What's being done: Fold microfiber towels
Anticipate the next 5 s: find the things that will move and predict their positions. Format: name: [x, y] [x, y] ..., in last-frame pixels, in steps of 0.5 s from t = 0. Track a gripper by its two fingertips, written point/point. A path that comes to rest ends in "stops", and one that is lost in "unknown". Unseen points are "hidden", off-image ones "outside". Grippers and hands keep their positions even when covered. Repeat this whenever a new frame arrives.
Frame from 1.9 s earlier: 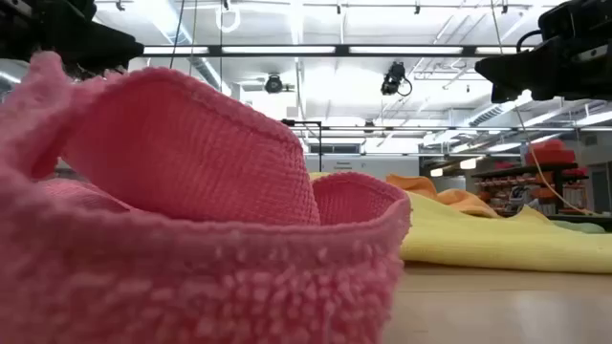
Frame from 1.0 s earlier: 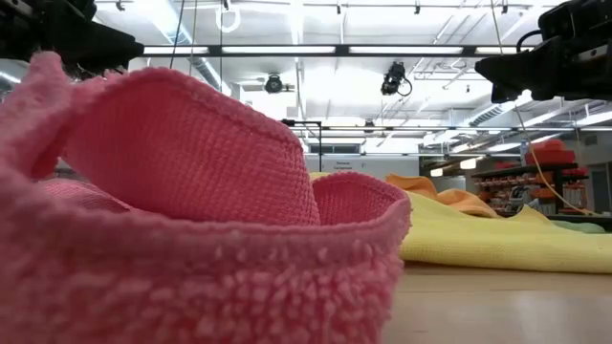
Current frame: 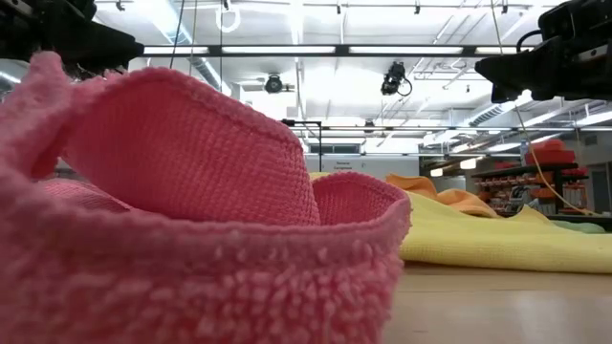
robot's left gripper: [145, 48]/[136, 40] [145, 48]/[136, 40] [145, 48]/[136, 40] [145, 47]/[136, 41] [145, 48]/[136, 40] [145, 48]/[136, 40] [145, 47]/[136, 41] [145, 47]/[136, 40] [145, 47]/[136, 40] [146, 45]/[137, 37] outside
robot's right gripper: [478, 66]/[474, 68] [478, 67]/[474, 69] [478, 66]/[474, 68] [477, 59]/[473, 61] [474, 26]/[471, 30] [454, 62]/[453, 65] [429, 114]/[429, 115] [389, 157]/[389, 158] [390, 178]/[389, 172] [395, 188]/[392, 179] [386, 189]/[384, 181]

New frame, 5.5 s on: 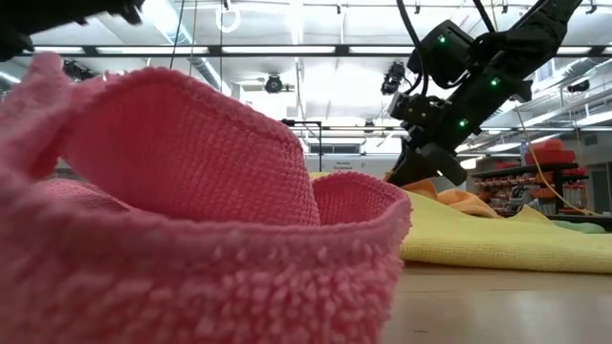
orange microfiber towel: [405, 192] [399, 180] [395, 171] [393, 166] [393, 161] [394, 158] [395, 156] [404, 128] [429, 95] [441, 76] [410, 110]
robot's left gripper: outside [250, 29]/[251, 27] [301, 76]/[305, 73] [327, 128]/[333, 134] [328, 150]/[334, 160] [325, 152]/[330, 160] [328, 144]/[328, 144] [339, 64]/[339, 64] outside outside [326, 5]/[326, 5]
robot's right gripper: [387, 188]/[387, 187] [392, 161]/[392, 161] [382, 125]/[382, 125] [387, 110]/[387, 110] [390, 100]/[390, 100] [395, 94]/[395, 94] [397, 93]/[397, 93] [405, 38]/[405, 38] outside outside outside

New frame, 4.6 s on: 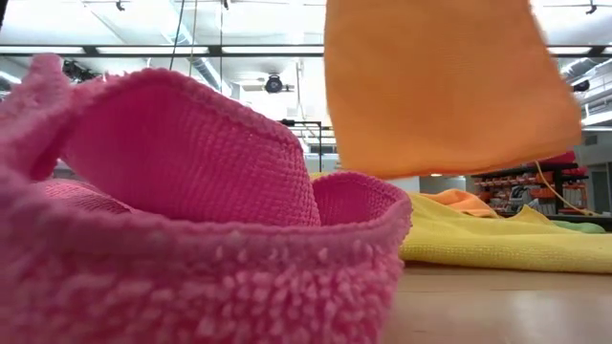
orange microfiber towel: [443, 73] [402, 119] [391, 148] [384, 162] [384, 162] [390, 173] [392, 170] [397, 175] [398, 182] [404, 186] [404, 188]
robot's left gripper: outside [323, 27]/[323, 26] [310, 87]/[310, 87] [314, 104]/[315, 104] [329, 93]/[330, 92] [336, 130]/[335, 130] [335, 113]/[335, 113] [339, 131]/[338, 131] [340, 139]/[339, 139] [348, 141]/[343, 141] [320, 142]/[309, 146]
robot's right gripper: outside [412, 5]/[412, 6] [397, 81]/[397, 81] [394, 107]/[394, 106] [425, 118]/[424, 118] [432, 153]/[431, 153] [443, 152]/[442, 151] [455, 174]/[454, 174] [468, 190]/[456, 188] [504, 190]/[484, 189] [499, 164]/[481, 165]

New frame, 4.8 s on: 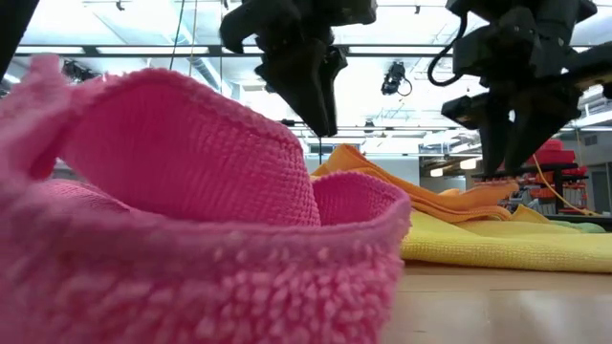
robot's left gripper: [330, 136]/[321, 136] [321, 146]/[311, 151] [317, 169]/[309, 179] [311, 177]/[311, 177] [308, 173]/[306, 175] [315, 158]/[303, 170] [323, 165]/[310, 177] stops
robot's right gripper: [510, 169]/[491, 170] [489, 168]/[473, 167] [488, 177]/[472, 175] [484, 176]/[469, 174] [477, 176]/[463, 173] [467, 167]/[453, 165] [479, 178]/[462, 175] [486, 184]/[465, 173] [503, 210]/[478, 194] [499, 198]/[484, 189] [490, 193]/[484, 188]

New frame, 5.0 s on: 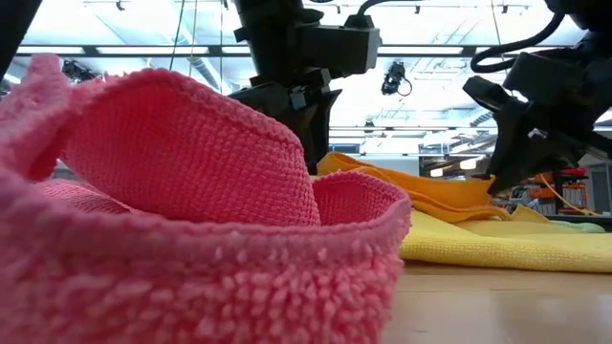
orange microfiber towel: [402, 188] [404, 188] [406, 188] [407, 190] [407, 190] [408, 191] [408, 193] [409, 195] [408, 189] [407, 181] [406, 176]
robot's left gripper: [323, 165]/[313, 175] [328, 164]/[316, 176] [332, 166]/[321, 177] [335, 168]/[319, 180] [313, 136]/[300, 145] [303, 144]/[292, 150] [294, 138]/[281, 144] [293, 138]/[281, 143] [308, 135]/[294, 142] [327, 142]/[310, 157] [324, 167]/[315, 184]
robot's right gripper: [490, 193]/[484, 188] [486, 178]/[480, 173] [505, 191]/[497, 187] [522, 199]/[498, 187] [452, 155]/[431, 142] [402, 167]/[385, 148] [361, 183]/[346, 159] [360, 194]/[349, 176] [363, 164]/[362, 163] [375, 131]/[374, 130] [376, 132]/[375, 131]

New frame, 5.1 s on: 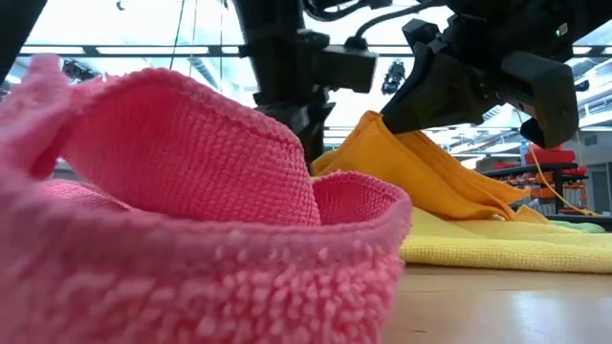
orange microfiber towel: [405, 176] [405, 175] [404, 188] [389, 189] [382, 189] [386, 187] [392, 182] [398, 178] [403, 169] [414, 171] [409, 176]
robot's left gripper: [317, 175]/[307, 192] [316, 182]/[310, 194] [299, 191]/[295, 194] [277, 172]/[272, 174] [277, 171]/[272, 172] [279, 172]/[276, 173] [280, 172]/[278, 173] [300, 157]/[295, 158] [296, 116]/[292, 116] [329, 127]/[325, 127] [325, 130]/[321, 130]
robot's right gripper: [375, 132]/[374, 130] [374, 130]/[373, 129] [390, 173]/[382, 169] [426, 161]/[403, 151] [412, 198]/[380, 173] [388, 233]/[361, 200] [373, 216]/[372, 214] [438, 160]/[438, 160] [493, 139]/[492, 139] [509, 140]/[507, 139] [484, 155]/[482, 155]

